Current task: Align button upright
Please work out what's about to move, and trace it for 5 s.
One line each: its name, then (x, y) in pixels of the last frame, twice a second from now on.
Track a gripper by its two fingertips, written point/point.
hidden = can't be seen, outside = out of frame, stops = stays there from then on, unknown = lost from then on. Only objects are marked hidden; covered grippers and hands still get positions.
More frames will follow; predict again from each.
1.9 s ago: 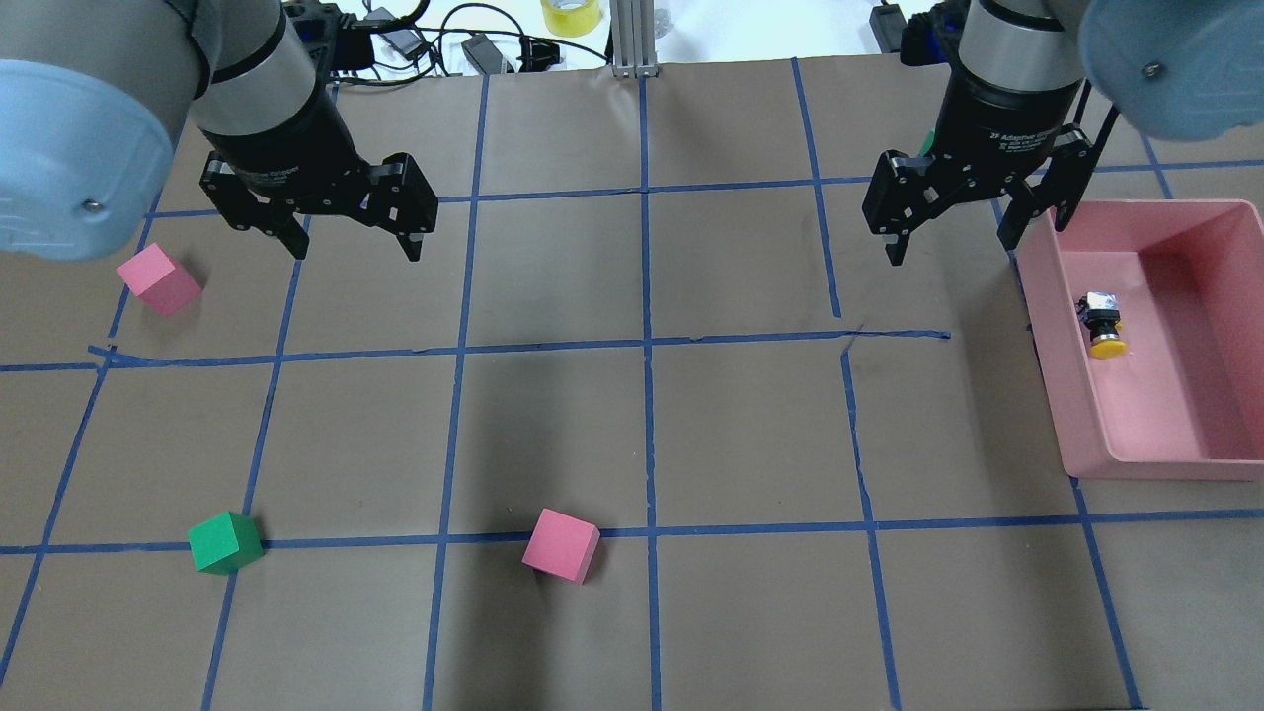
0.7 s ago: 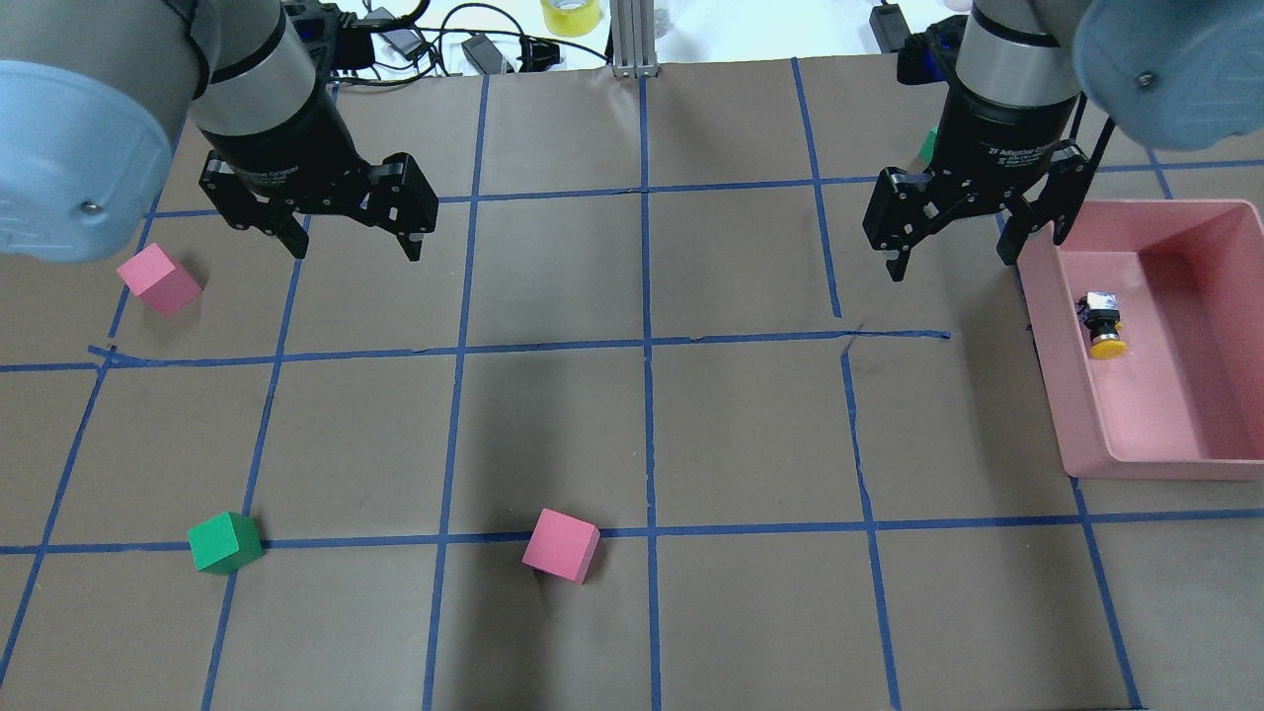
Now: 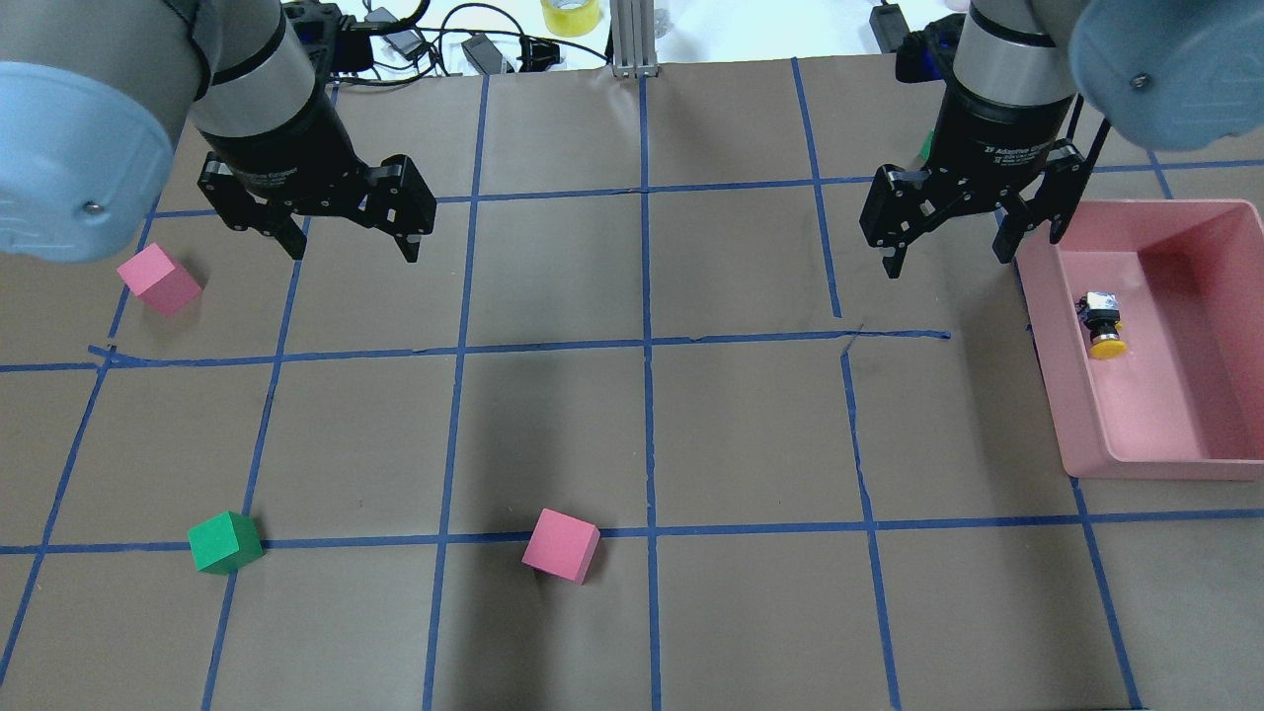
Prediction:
black button with yellow cap: (1102, 326) (1102, 326) (1102, 326) (1102, 326) (1102, 326) (1102, 326) (1122, 336) stops
robot's right gripper: (893, 268)/(994, 255) (939, 215)/(1036, 211) (1068, 231)/(1162, 232) (1131, 265)/(1221, 267) (1122, 300)/(1205, 303) (1108, 321)/(1187, 323) (1103, 346)/(1174, 350) (1143, 347)/(1150, 348) (1172, 293)/(1175, 293) (1171, 238)/(1177, 238) (1137, 303)/(1204, 303)

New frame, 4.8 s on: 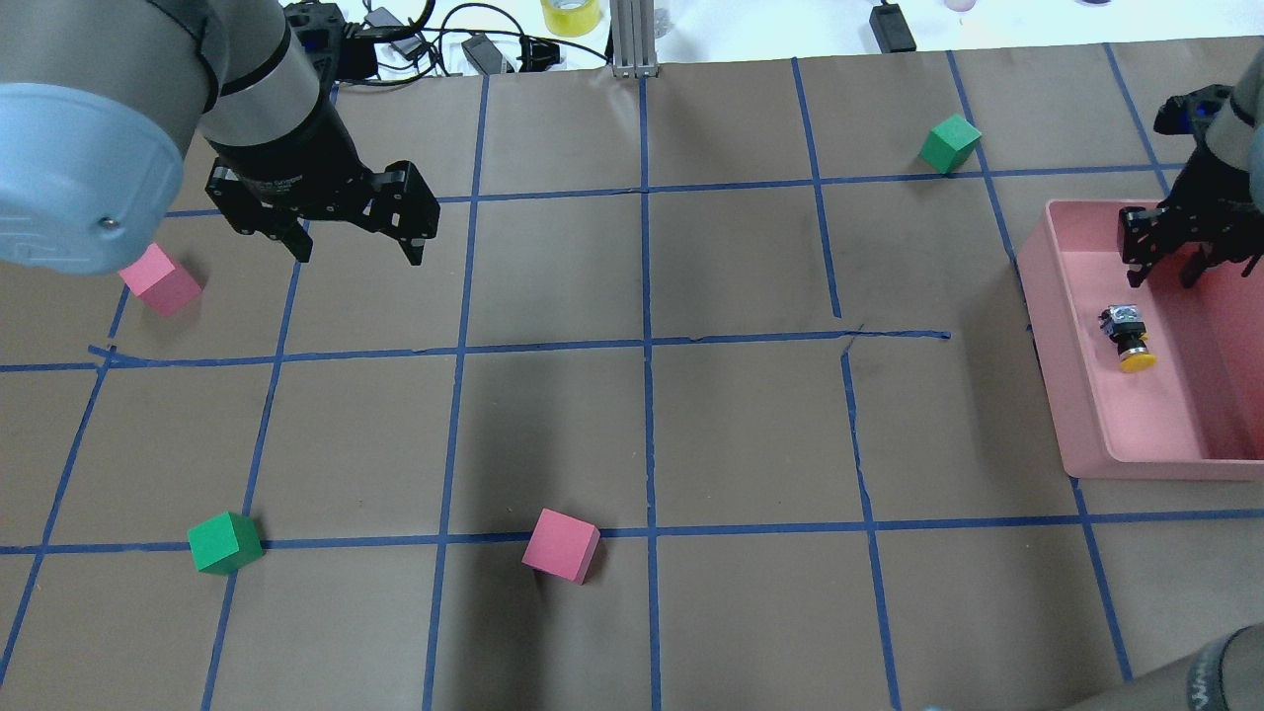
robot's right gripper: (1139, 278)/(1181, 278) (1144, 326)/(1232, 325) (1119, 367)/(1201, 371) (1103, 378)/(1179, 381) (1121, 378)/(1149, 378) (1157, 346)/(1157, 346) (1181, 296)/(1181, 296) (1165, 287)/(1191, 289) (1123, 295)/(1200, 298) (1103, 303)/(1178, 309) (1108, 320)/(1143, 323)

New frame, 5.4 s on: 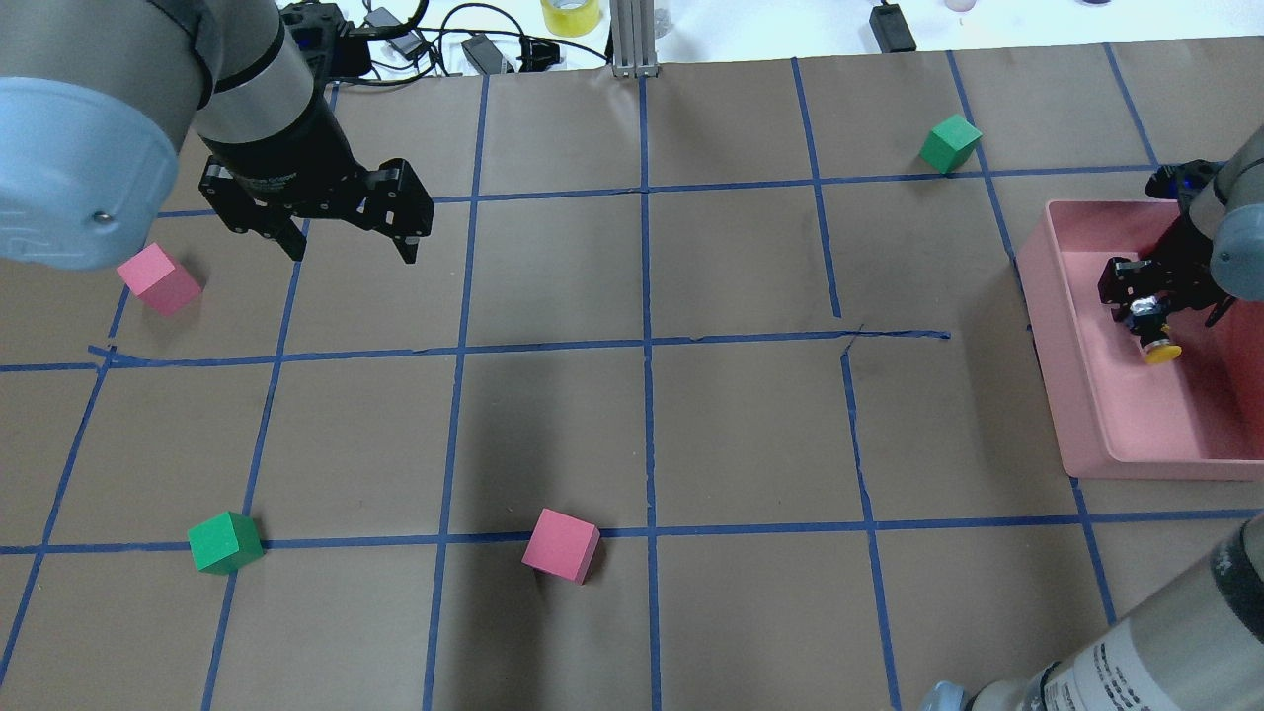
black button with yellow cap: (1151, 330) (1177, 303) (1165, 252) (987, 218) (840, 240) (697, 263) (639, 275) (630, 286) stops
robot's right gripper: (1115, 316)/(1149, 319) (1140, 288)/(1176, 292) (1127, 235)/(1166, 237) (950, 203)/(987, 205) (755, 236)/(787, 239) (674, 250)/(704, 254) (620, 260)/(649, 266) (614, 268)/(643, 275) (597, 254)/(659, 268) (644, 212)/(716, 220) (814, 168)/(902, 174)

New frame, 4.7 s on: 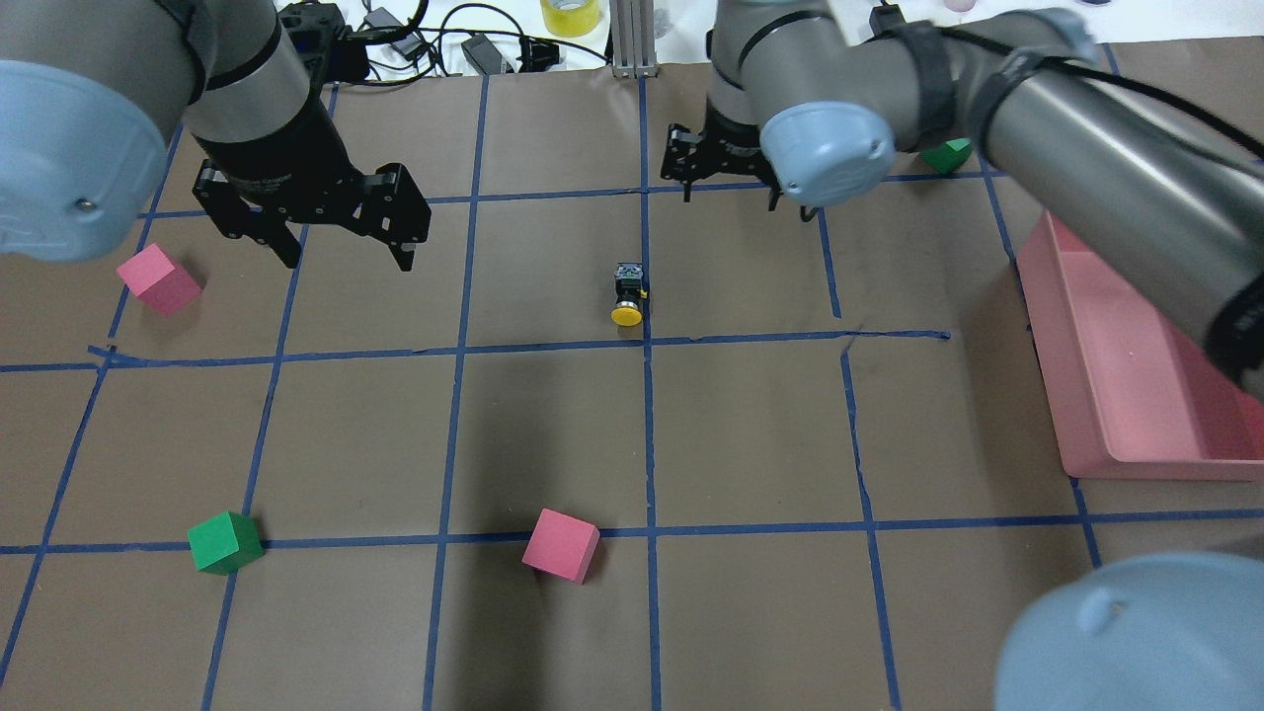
robot's left gripper: (301, 259)/(404, 261) (306, 254)/(409, 255) (355, 264)/(450, 259) (489, 290)/(573, 274) (554, 300)/(631, 279) (592, 299)/(665, 278) (609, 313)/(680, 292) (612, 314)/(683, 293) (615, 309)/(685, 291) (607, 319)/(676, 312) (597, 309)/(659, 308)
robot's right gripper: (692, 195)/(769, 203) (855, 170)/(948, 175) (896, 184)/(1000, 186) (899, 171)/(1006, 173) (849, 188)/(951, 184) (837, 202)/(933, 189) (837, 217)/(932, 201) (836, 230)/(929, 212) (835, 233)/(927, 215) (842, 254)/(936, 235) (820, 267)/(913, 251)

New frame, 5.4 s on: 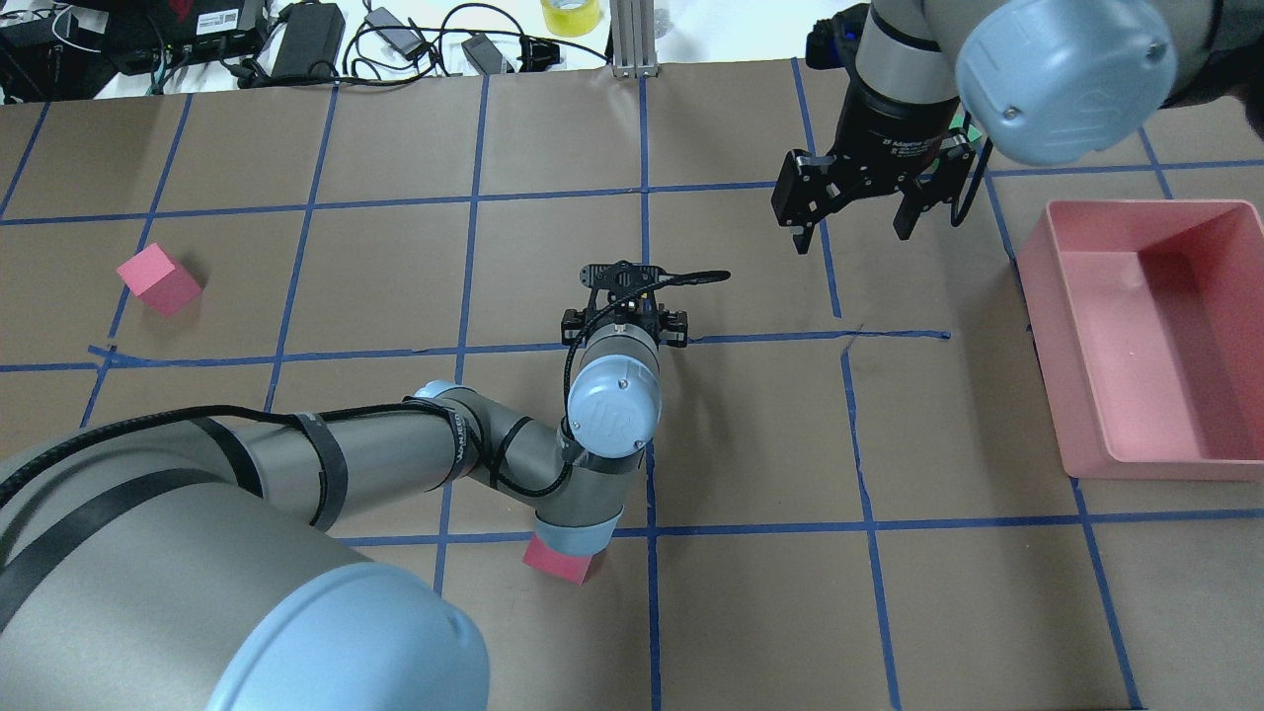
black button with yellow cap: (628, 294) (628, 294) (628, 293) (622, 283) (620, 265) (631, 292) (643, 325) (653, 321) (648, 320) (644, 331) (644, 332)
robot's left gripper: (594, 306)/(655, 307) (590, 306)/(650, 306) (601, 306)/(645, 305) (594, 291)/(623, 290) (595, 272)/(626, 263) (615, 340)/(641, 322) (630, 339)/(653, 317) (643, 331)/(661, 308) (639, 339)/(654, 315) (619, 339)/(651, 293) (506, 299)/(574, 256)
robot's right gripper: (802, 245)/(895, 233) (823, 231)/(918, 218) (831, 220)/(928, 206) (831, 216)/(929, 202) stops

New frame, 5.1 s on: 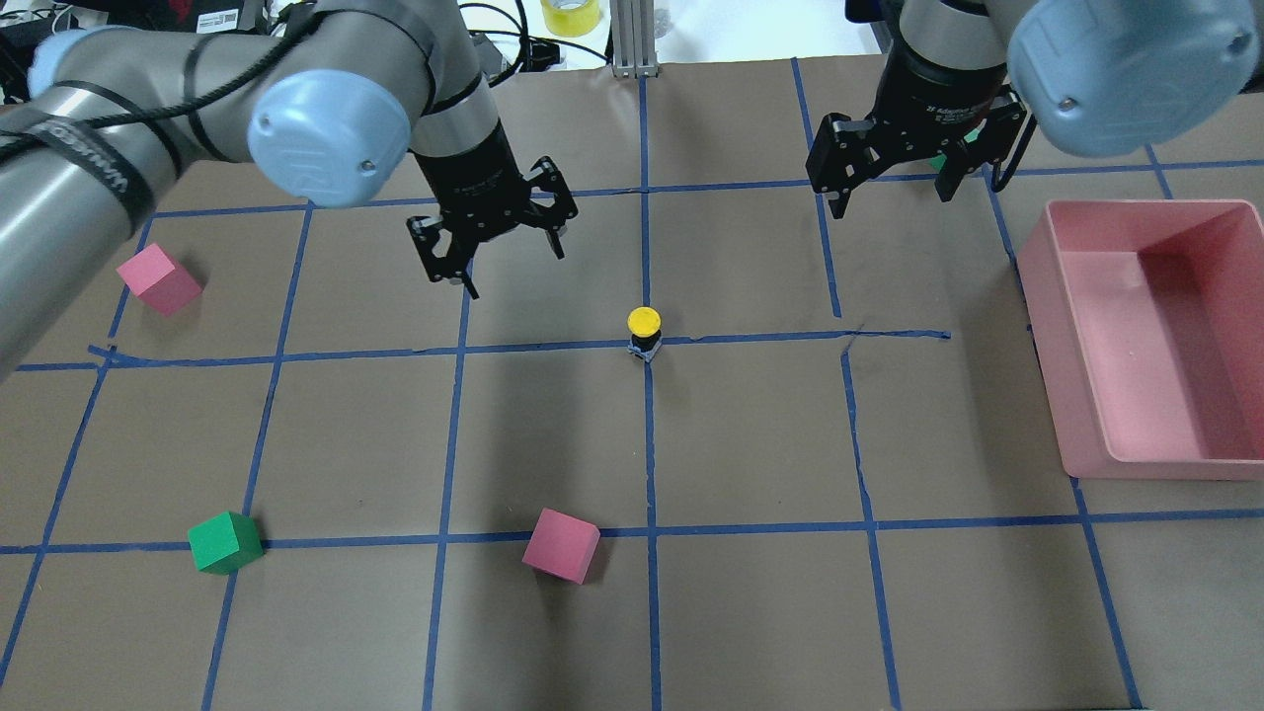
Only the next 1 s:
robot's left gripper: (479, 293)/(554, 254) (375, 250)/(472, 237) (374, 237)/(472, 230)

